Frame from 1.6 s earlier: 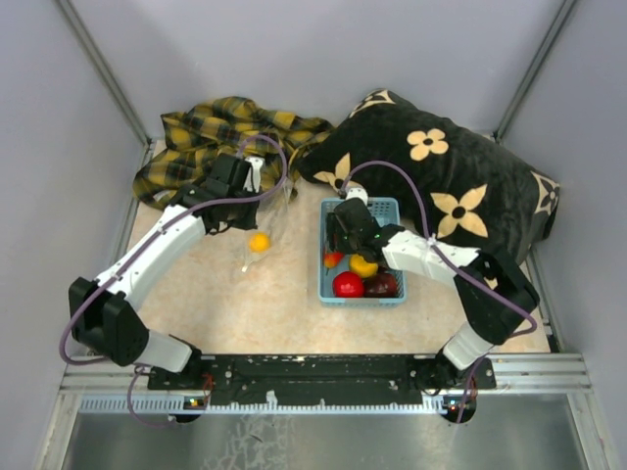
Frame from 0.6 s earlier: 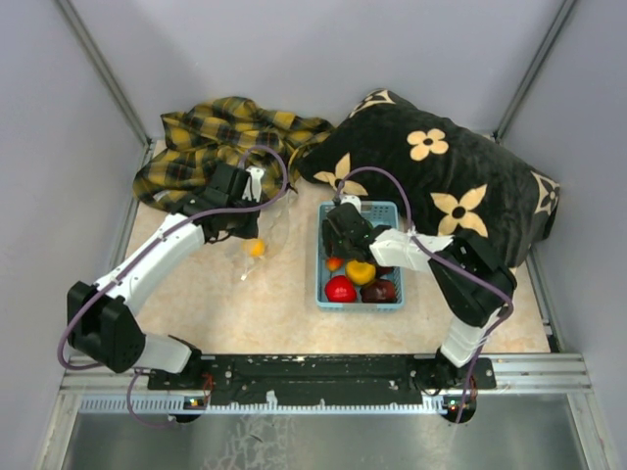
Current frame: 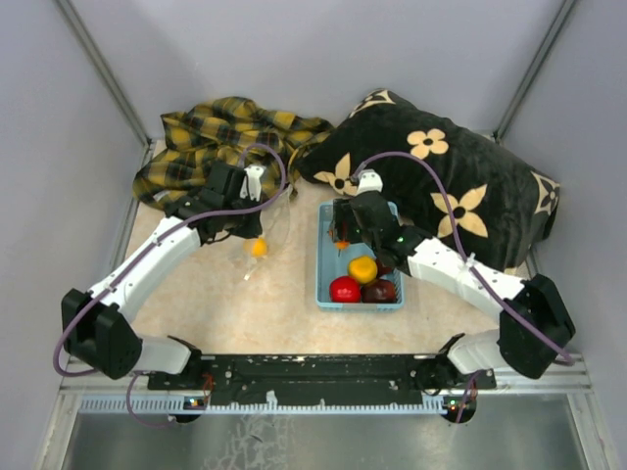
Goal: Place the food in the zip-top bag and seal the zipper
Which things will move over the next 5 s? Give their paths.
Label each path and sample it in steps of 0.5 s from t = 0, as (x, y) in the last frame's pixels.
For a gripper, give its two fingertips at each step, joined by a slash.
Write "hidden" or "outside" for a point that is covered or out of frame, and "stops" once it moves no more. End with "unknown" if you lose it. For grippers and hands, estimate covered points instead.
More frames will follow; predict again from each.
clear zip-top bag: (264, 233) (269, 233) (274, 233) (275, 235) (273, 238) (274, 237) (277, 235) (280, 234) (282, 224) (279, 224) (275, 224)
small orange fruit: (258, 248) (264, 249) (270, 250) (269, 253) (263, 256) (264, 256) (272, 255) (276, 254) (285, 248) (281, 244) (277, 242)
red-orange tomato: (341, 239) (316, 226) (292, 213) (284, 218) (280, 236) (278, 246) (278, 246) (282, 246) (285, 244) (279, 243) (275, 242)
robot's right gripper: (332, 226)/(355, 223) (305, 211)/(328, 203) (271, 208)/(292, 193) (266, 222)/(285, 205) (270, 229)/(292, 209) (276, 228)/(299, 207) (295, 230)/(317, 219) (301, 224)/(302, 224) (316, 205)/(317, 205) (303, 222)/(315, 216) (323, 236)/(344, 225)

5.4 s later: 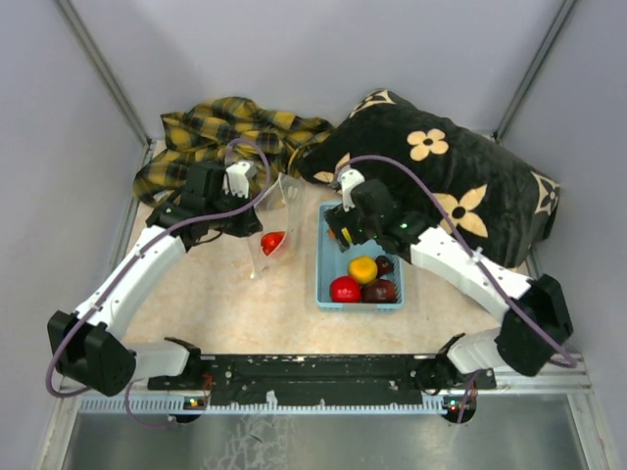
small orange fruit: (274, 241) (273, 241) (271, 241) (271, 241) (273, 241) (276, 242) (276, 243) (276, 244) (277, 245) hidden (267, 257)
red-orange tomato: (272, 243) (270, 243) (268, 243) (268, 243) (269, 244) (271, 246) (271, 247) (272, 248) (274, 249) (275, 252) (273, 256)
green and orange mango: (350, 230) (350, 230) (350, 230) (349, 229) (352, 229) (347, 218) (314, 206) (280, 225) (267, 232) (275, 220) (280, 227)
robot's right gripper: (336, 236)/(361, 220) (340, 245)/(357, 221) (343, 242)/(356, 217) (337, 240)/(350, 217) (338, 243)/(351, 225) (336, 225)/(354, 208) (303, 215)/(321, 193) (266, 239)/(273, 208) (254, 248)/(257, 218) (262, 234)/(268, 205) (266, 236)/(272, 204)

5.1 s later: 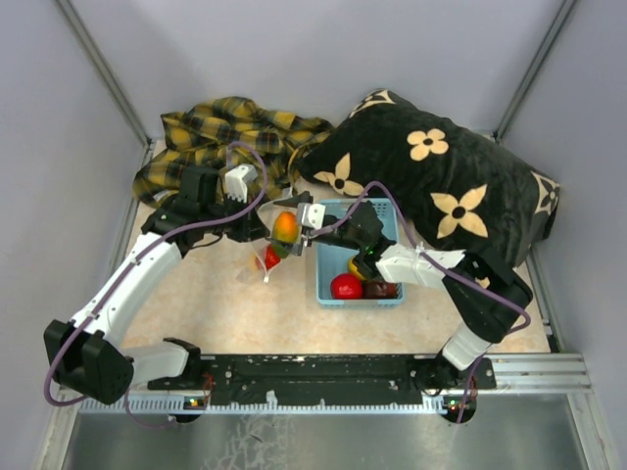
clear zip-top bag: (272, 239) (273, 238) (274, 238) (275, 238) (282, 221) (281, 220) (279, 226) (276, 228) (270, 221) (265, 221) (263, 227)
small orange fruit: (262, 260) (259, 261) (257, 262) (257, 262) (281, 249) (276, 243) (279, 250) (279, 251) (264, 238) (256, 236) (256, 241)
red-orange tomato: (269, 258) (269, 259) (268, 259) (267, 259) (286, 249) (281, 245) (284, 250) (284, 251) (270, 242) (262, 240) (262, 245)
green and orange mango: (284, 233) (282, 234) (280, 235) (280, 236) (288, 220) (278, 224) (285, 230) (284, 230) (270, 220) (264, 219) (264, 226)
robot's left gripper: (269, 232)/(269, 232) (269, 233)/(269, 233) (269, 232)/(269, 232) (268, 232)/(268, 232) (259, 221)/(259, 221) (257, 211)/(257, 211) (259, 225)/(259, 225) (260, 227)/(260, 227) (257, 213)/(257, 213) (248, 206)/(248, 206) (250, 219)/(250, 219)
robot's right gripper: (266, 236)/(273, 203) (276, 226)/(290, 195) (298, 228)/(312, 218) (304, 232)/(305, 231) (308, 210)/(308, 209) (313, 211)/(314, 211) (308, 227)/(322, 219) (333, 254)/(353, 244) (338, 279)/(360, 269) (335, 290)/(360, 280) (334, 293)/(358, 283)

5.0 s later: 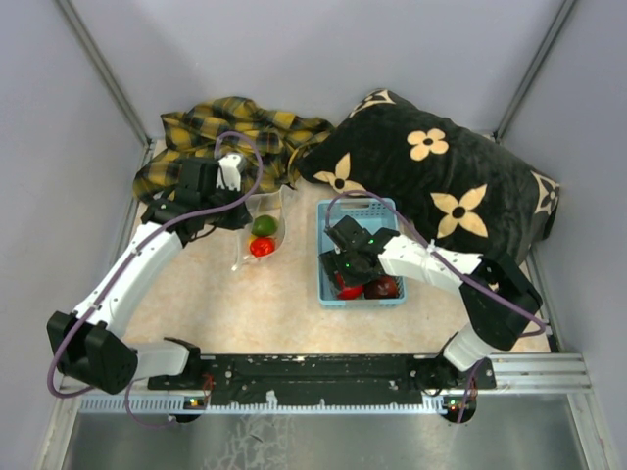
clear zip-top bag: (263, 227) (263, 228) (265, 230) (265, 233) (265, 234) (264, 235) (265, 236) (267, 236) (268, 236) (268, 236) (279, 213)
small orange fruit: (256, 242) (256, 242) (259, 245) (259, 247) (257, 249) (254, 251) (250, 253) (249, 253) (248, 253) (247, 254) hidden
bright red apple: (348, 285) (349, 276) (334, 256) (282, 228) (268, 227) (267, 233) (269, 243) (270, 245) (272, 245) (273, 249) (285, 228)
robot's left gripper: (250, 219)/(250, 219) (253, 219)/(253, 219) (256, 221)/(256, 221) (258, 222)/(258, 222) (260, 224)/(260, 224) (260, 224)/(260, 224) (261, 225)/(261, 225) (261, 225)/(261, 225) (261, 225)/(261, 225) (261, 226)/(261, 226) (252, 203)/(252, 203)
robot's right gripper: (335, 292)/(358, 282) (334, 279)/(357, 269) (321, 264)/(343, 250) (274, 244)/(290, 220) (259, 255)/(268, 228) (268, 235)/(281, 209) (266, 234)/(283, 202) (279, 232)/(302, 207) (294, 241)/(310, 232) (297, 238)/(298, 237) (314, 204)/(315, 204)

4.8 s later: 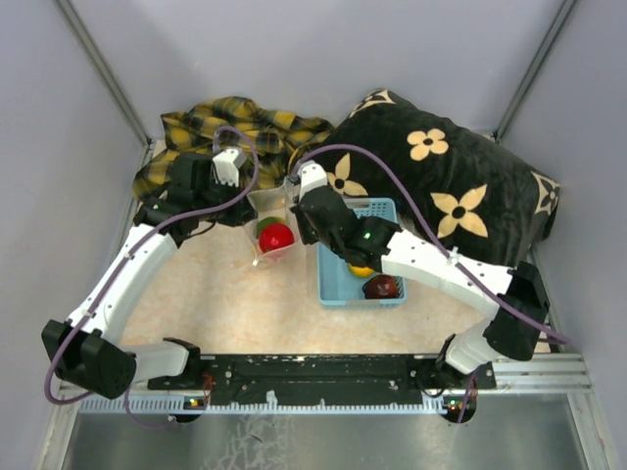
clear zip-top bag: (273, 226) (286, 207) (285, 217) (275, 222) (268, 224) (267, 229) (267, 230) stops
small orange fruit: hidden hidden (292, 251) (255, 248) hidden hidden hidden hidden hidden hidden hidden
red-orange tomato: hidden hidden (297, 236) (277, 240) (269, 244) (267, 249) (267, 250) (267, 250) (270, 251) hidden hidden
green and orange mango: (270, 229) (285, 216) (290, 218) (269, 221) (267, 222) (267, 227) (268, 228) (268, 228) stops
bright red apple: (276, 239) (289, 224) (278, 233) (263, 233) (260, 239) (260, 247) (261, 248) (262, 249) (263, 250) (266, 251) (268, 252)
yellow lemon: (362, 262) (362, 262) (362, 262) (362, 262) (362, 262) (362, 262) (362, 262) (362, 266) (360, 251) (326, 234) (290, 229)
robot's right gripper: (300, 220)/(300, 220) (317, 199)/(317, 199) (308, 203)/(309, 202) (311, 223)/(320, 218) (318, 232)/(343, 217) (336, 258)/(364, 243) (343, 266)/(370, 251) (347, 268)/(370, 255) (343, 251)/(368, 237) (308, 232)/(333, 214) (266, 237)/(286, 212)

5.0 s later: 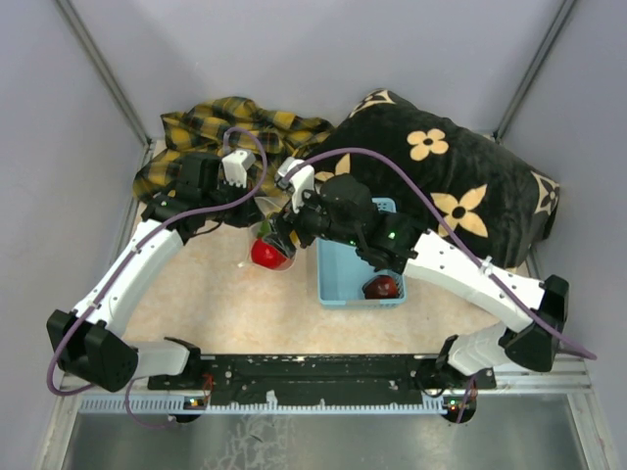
clear zip-top bag: (270, 234) (270, 234) (271, 235) (272, 236) (274, 236) (275, 235) (277, 234) (282, 231) (283, 231) (276, 234) (274, 234)
small orange fruit: hidden hidden hidden (260, 258) (260, 258) (257, 254) (259, 255) (274, 263) (277, 266) (256, 259) (252, 258)
green and orange mango: (272, 231) (272, 231) (273, 232) (273, 233) hidden (277, 232) (279, 231) (286, 228) (286, 228) (275, 233) (273, 234)
bright red apple: (268, 253) (269, 253) (273, 252) (277, 252) (278, 253) (274, 253) (275, 252) (282, 249) (284, 248) (274, 251) (271, 253)
yellow lemon: (288, 229) (271, 226) (273, 227) (278, 229) hidden (282, 223) (284, 222) (290, 217) (292, 215) (285, 219) (283, 219)
robot's right gripper: (264, 237)/(284, 211) (251, 241)/(266, 214) (268, 247)/(282, 221) (267, 228)/(286, 200) (269, 229)/(290, 199) (289, 227)/(313, 205) (299, 238)/(313, 228) (306, 208)/(306, 208) (304, 211)/(309, 208) (316, 225)/(327, 217) (347, 269)/(368, 257)

